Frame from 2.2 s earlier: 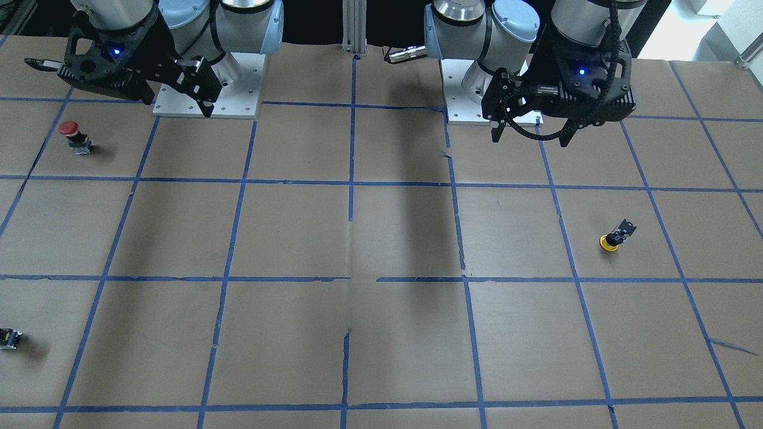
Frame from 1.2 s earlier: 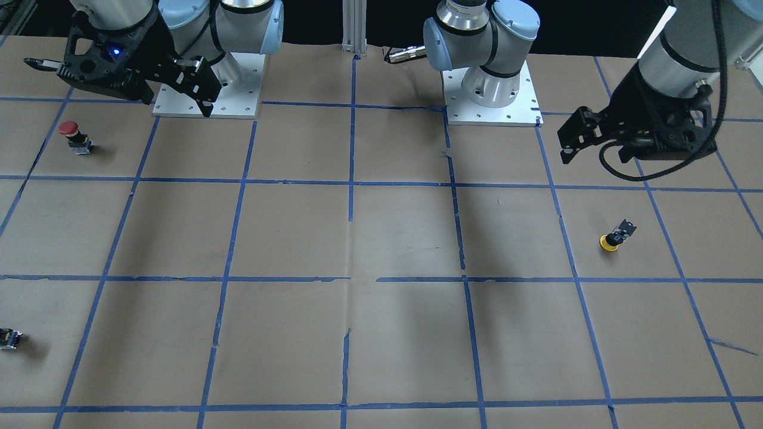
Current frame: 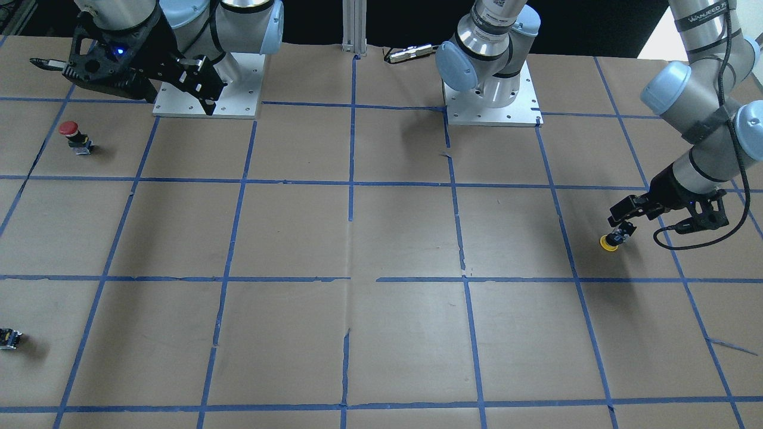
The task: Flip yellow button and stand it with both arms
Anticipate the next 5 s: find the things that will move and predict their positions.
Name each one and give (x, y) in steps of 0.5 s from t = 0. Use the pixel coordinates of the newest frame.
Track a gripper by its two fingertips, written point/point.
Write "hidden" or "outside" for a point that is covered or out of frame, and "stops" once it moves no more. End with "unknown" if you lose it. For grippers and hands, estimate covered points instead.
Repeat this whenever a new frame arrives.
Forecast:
yellow push button: (618, 235) (618, 235) (618, 235) (618, 235) (618, 235) (604, 229) (588, 222) (558, 198) (504, 150) (461, 123) (446, 104)
robot's left gripper: (644, 216)/(610, 223) (639, 221)/(605, 227) (638, 227)/(605, 232) (636, 230)/(606, 235) (629, 231)/(607, 234) (632, 232)/(614, 234) (628, 225)/(609, 225) (570, 198)/(555, 191) (505, 147)/(501, 137) (464, 125)/(462, 108) (454, 110)/(452, 81)
robot's right gripper: (210, 110)/(157, 98) (210, 110)/(157, 98) (211, 110)/(158, 98) (210, 109)/(157, 98) (206, 107)/(152, 94) (205, 106)/(153, 93) (218, 105)/(171, 88) (251, 92)/(223, 67) (268, 78)/(258, 43) (252, 94)/(258, 53) (258, 103)/(271, 58)

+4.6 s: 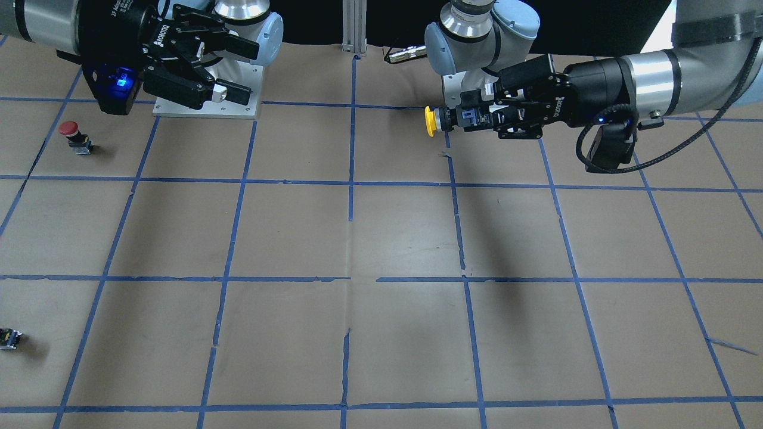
yellow push button: (455, 119) (445, 101) (438, 94) (435, 100) (419, 86) (403, 71) (396, 70) (389, 68) (386, 67) (384, 67) (365, 70)
robot's left gripper: (462, 123)/(460, 104) (453, 109)/(451, 79) (436, 104)/(436, 69) (441, 119)/(441, 81) (429, 104)/(429, 67) (405, 87)/(404, 49) (393, 81)/(391, 43) stops
robot's right gripper: (251, 96)/(259, 54) (259, 105)/(273, 59) (302, 96)/(311, 49) (332, 89)/(336, 42) (354, 109)/(355, 59) (370, 123)/(370, 67) (371, 107)/(371, 51) (370, 94)/(370, 40) (369, 101)/(369, 51) (375, 89)/(375, 64) (373, 87)/(374, 63)

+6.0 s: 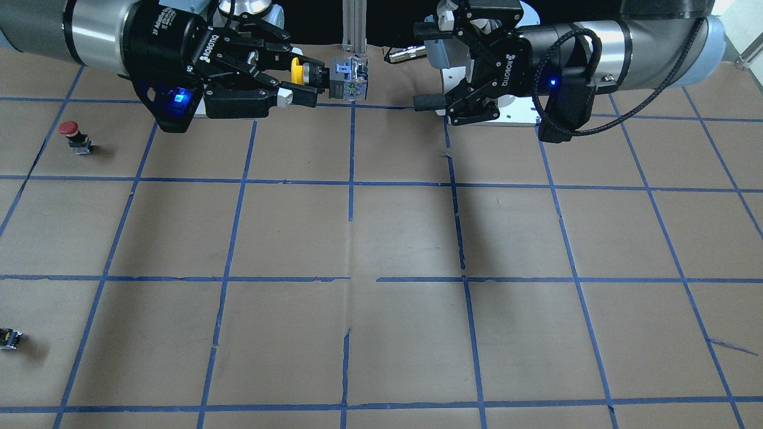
yellow push button: (330, 76) (308, 94) (286, 112) (242, 127) (177, 141) (124, 159) (81, 180) (51, 197) (45, 207) (38, 217) (42, 218)
robot's left gripper: (411, 101)/(412, 36) (434, 154)/(423, 104) (490, 203)/(458, 171) (517, 216)/(467, 190) (538, 151)/(479, 140) (560, 147)/(502, 146) (543, 147)/(486, 143) (537, 154)/(479, 149) (540, 156)/(481, 151) stops
robot's right gripper: (319, 97)/(325, 74) (304, 97)/(306, 85) (292, 116)/(286, 111) (250, 123)/(233, 123) (192, 129)/(172, 137) (135, 154)/(117, 166) (87, 171)/(71, 186) (59, 191)/(45, 206) (54, 208)/(42, 225) (45, 206)/(34, 222) (52, 203)/(42, 219)

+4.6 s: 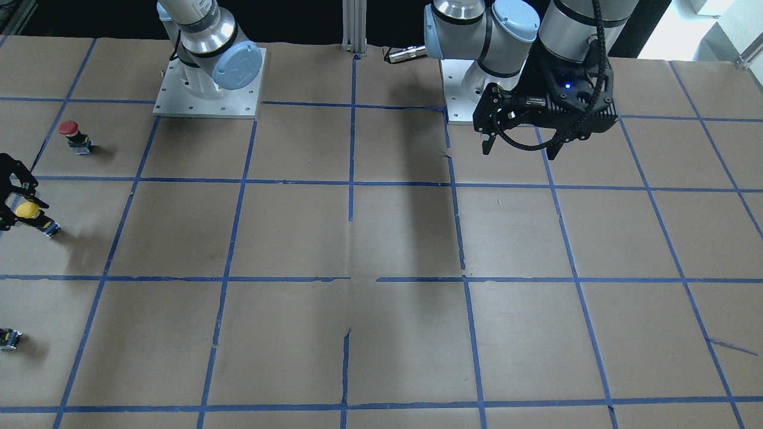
robot's right gripper: (46, 205)/(35, 222) (52, 203)/(42, 219) (55, 197)/(39, 223) (48, 186)/(24, 220) (53, 151)/(14, 186) (101, 115)/(48, 132) (156, 109)/(103, 106) (205, 94)/(153, 83) (216, 97)/(166, 85) (197, 99)/(146, 83) (199, 103)/(147, 88)

